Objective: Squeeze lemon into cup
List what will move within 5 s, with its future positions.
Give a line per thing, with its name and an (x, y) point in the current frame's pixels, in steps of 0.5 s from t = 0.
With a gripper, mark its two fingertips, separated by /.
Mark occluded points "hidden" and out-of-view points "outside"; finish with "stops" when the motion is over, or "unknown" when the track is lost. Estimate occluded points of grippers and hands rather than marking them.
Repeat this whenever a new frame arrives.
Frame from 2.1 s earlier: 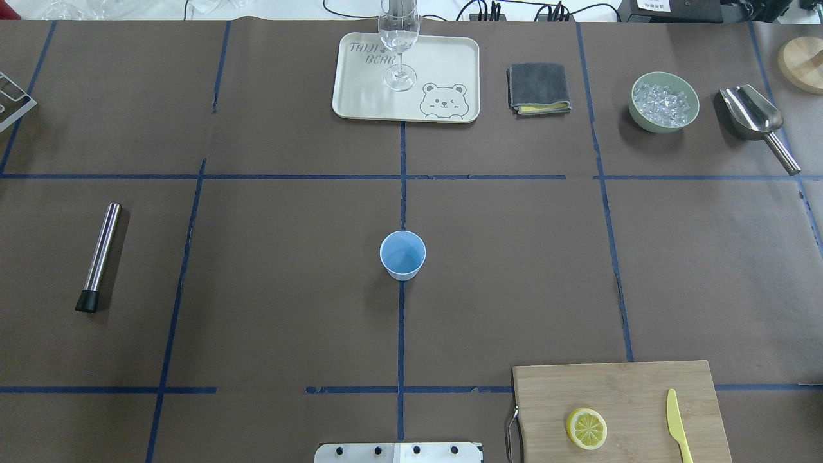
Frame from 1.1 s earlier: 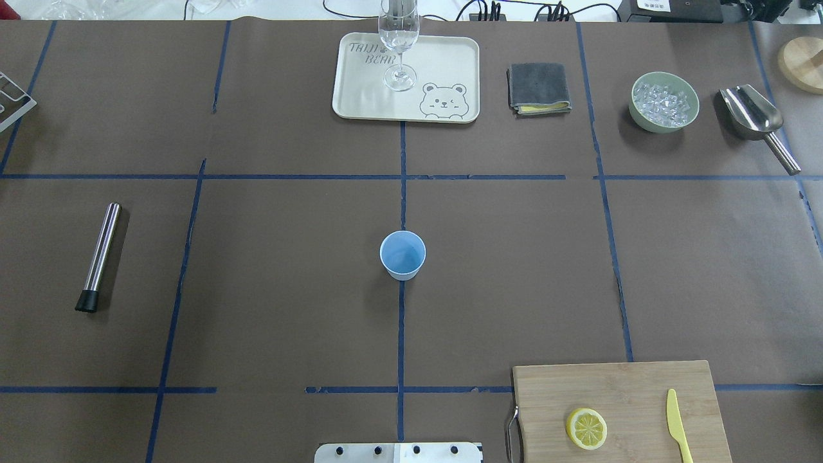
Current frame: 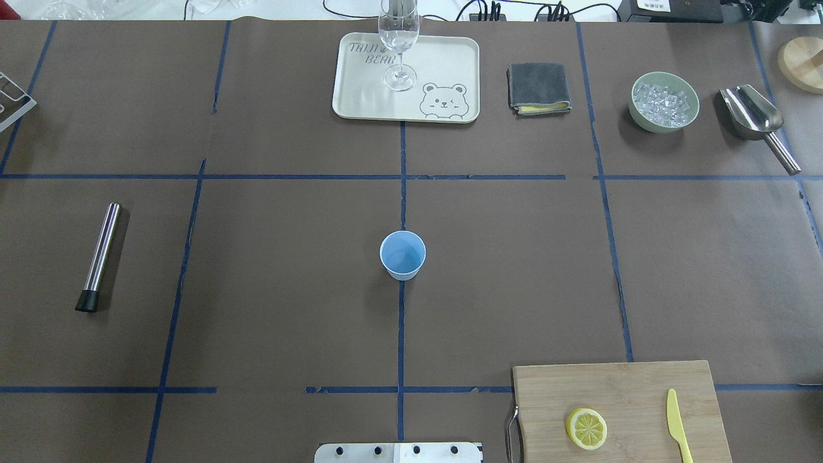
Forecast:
robot's right gripper: outside outside outside outside outside (724, 265)/(768, 260) (599, 359)/(649, 354) (564, 418)/(616, 410) (558, 421)/(611, 413) stops

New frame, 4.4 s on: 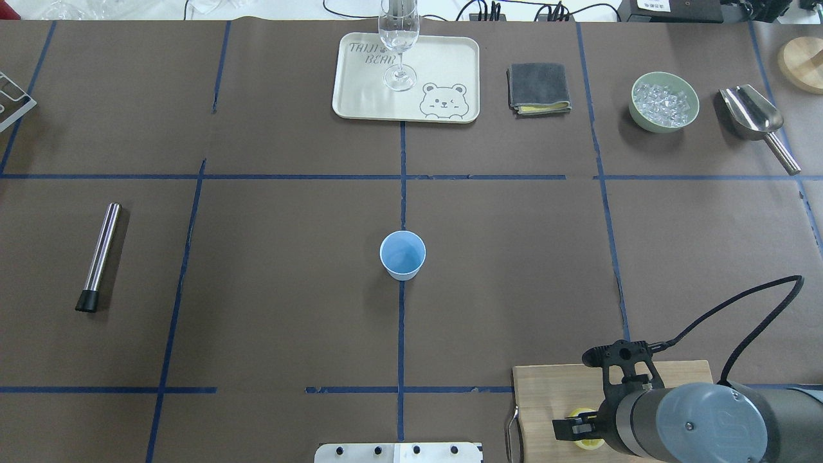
lemon slice: (588, 428) (587, 428) (586, 427) (585, 427) (585, 427) (585, 427) (582, 420) (564, 387) (500, 312) (442, 253) (426, 253)
robot's right gripper: (565, 425)/(618, 418) (562, 426)/(614, 419) (564, 425)/(612, 418) (568, 423)/(607, 418) (571, 422)/(604, 418) (572, 421)/(598, 418) (575, 421)/(603, 418) (549, 377)/(577, 376) (479, 292)/(506, 295) (426, 232)/(453, 239) (404, 221)/(431, 229)

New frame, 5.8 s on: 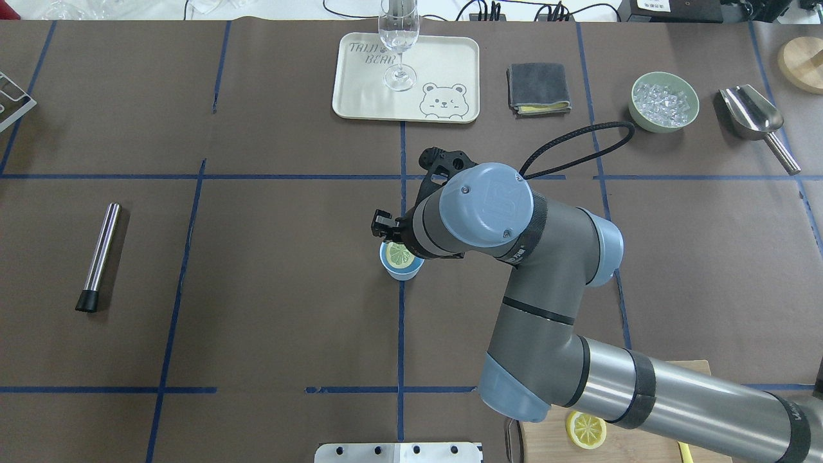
steel muddler with black tip: (99, 257) (99, 257) (99, 257) (99, 257) (99, 257) (99, 257) (99, 257) (99, 257) (99, 257) (99, 257) (113, 246)
robot's left gripper: outside outside outside outside (14, 207)/(60, 206) (49, 218)/(96, 217) (72, 225)/(118, 227) (83, 233)/(126, 236) (89, 241)/(127, 244) (93, 244)/(121, 247) (111, 237)/(125, 239)
robot's right gripper: (389, 238)/(416, 247) (385, 235)/(423, 248) (405, 220)/(448, 236) (500, 221)/(550, 235) (605, 236)/(656, 243) (642, 240)/(694, 244) stops

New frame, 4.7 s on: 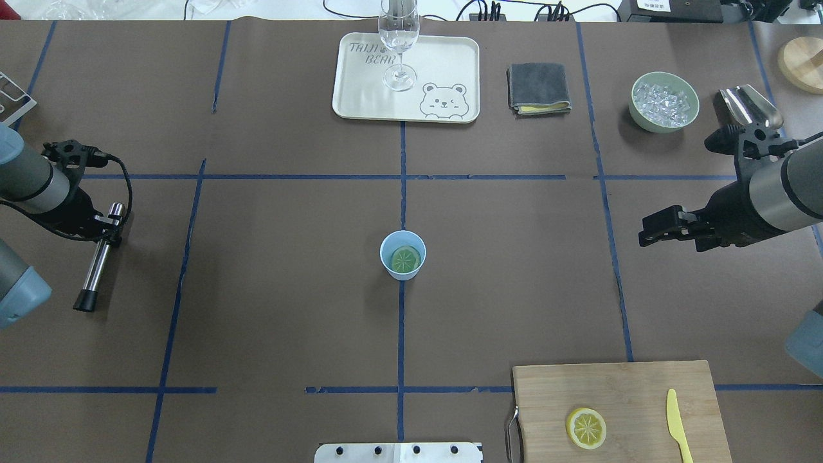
steel muddler with black tip: (99, 257) (122, 239) (172, 205) (243, 158) (310, 134) (368, 161) (403, 181) (414, 195) (414, 209) (414, 221) (414, 224)
robot's left gripper: (101, 244)/(118, 246) (121, 228)/(134, 231) (175, 191)/(187, 197) (263, 149)/(275, 158) (316, 98)/(329, 110) (382, 145)/(398, 155) (408, 165)/(424, 175) (411, 177)/(427, 186) (414, 196)/(429, 205) (413, 207)/(428, 216) (412, 210)/(427, 219)
robot's right gripper: (642, 241)/(695, 246) (643, 240)/(695, 245) (647, 242)/(700, 247) (649, 243)/(702, 248) (649, 243)/(702, 248) (656, 237)/(709, 243) (665, 235)/(718, 242) stops

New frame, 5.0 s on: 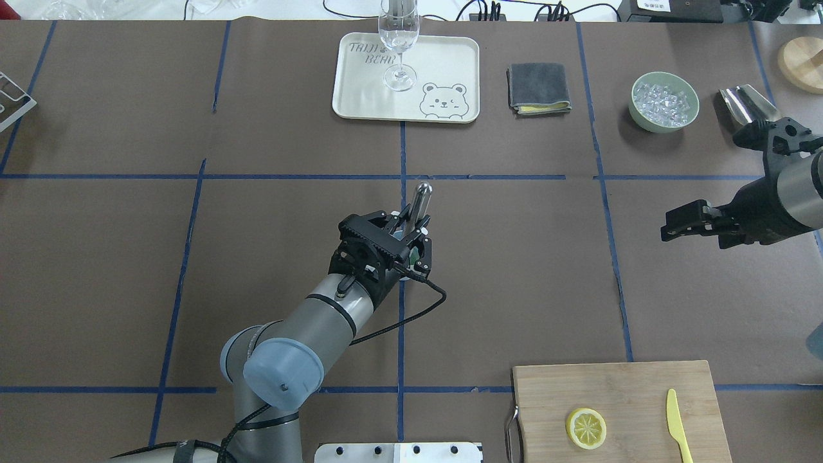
steel muddler with black tip: (414, 224) (414, 224) (414, 226) (427, 212) (429, 164) (410, 121) (311, 113) (190, 158) (67, 243) (63, 251) (70, 249)
robot's left gripper: (413, 210)/(427, 219) (412, 211)/(426, 220) (412, 212)/(427, 221) (426, 203)/(441, 212) (430, 141)/(447, 151) (393, 81)/(413, 92) (284, 96)/(300, 105) (144, 165)/(158, 171) (68, 226)/(83, 228) (67, 236)/(82, 237) (72, 235)/(86, 235)
robot's right gripper: (664, 236)/(718, 242) (664, 235)/(718, 242) (664, 235)/(718, 242) (667, 232)/(721, 239) (687, 218)/(741, 228) (731, 208)/(786, 215) (760, 206)/(814, 211) (774, 207)/outside (801, 212)/outside stops

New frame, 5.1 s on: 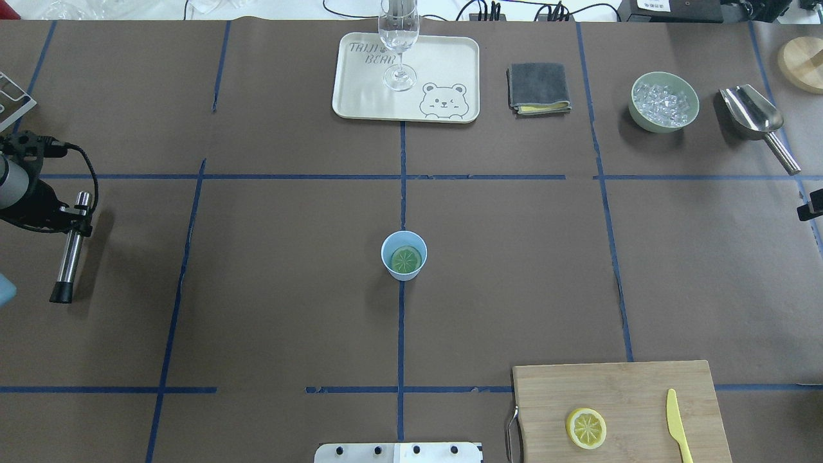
robot's left gripper: (72, 235)/(87, 235) (72, 237)/(87, 238) (75, 239)/(93, 240) (56, 226)/(103, 231) outside/(5, 167) outside outside outside outside outside outside
robot's right gripper: (803, 215)/outside (803, 216)/outside (803, 216)/outside (804, 216)/outside outside outside outside outside outside stops

